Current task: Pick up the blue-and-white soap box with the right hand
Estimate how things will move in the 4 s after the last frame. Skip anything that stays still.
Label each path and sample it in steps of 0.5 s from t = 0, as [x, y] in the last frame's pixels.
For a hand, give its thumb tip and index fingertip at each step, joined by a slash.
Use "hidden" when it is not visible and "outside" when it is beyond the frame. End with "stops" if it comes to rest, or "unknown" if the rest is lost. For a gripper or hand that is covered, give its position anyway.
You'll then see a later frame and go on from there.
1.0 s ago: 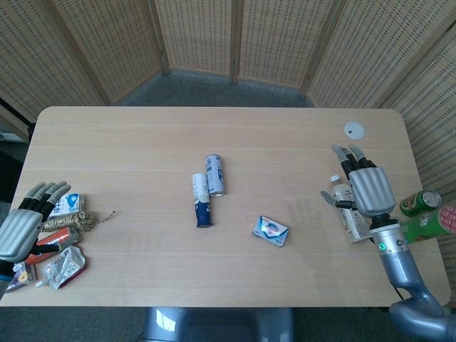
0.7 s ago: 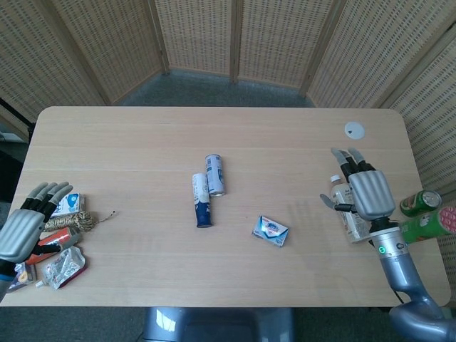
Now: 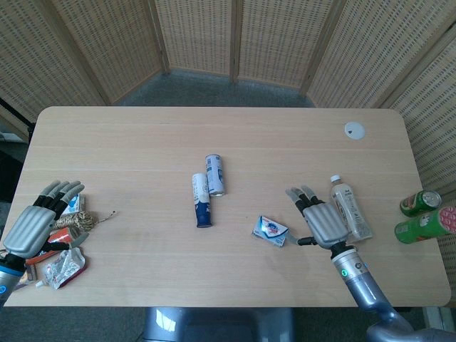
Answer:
blue-and-white soap box: [271, 231] [271, 231] [271, 231] [271, 231] [271, 231] [271, 231] [271, 231] [269, 219] [283, 182]
right robot hand: [287, 234]/[287, 191] [270, 242]/[267, 201] [263, 246]/[263, 206] [262, 244]/[265, 205] [263, 244]/[267, 207] [267, 244]/[268, 210] [271, 244]/[267, 215] [273, 232]/[268, 204] [285, 197]/[284, 167]

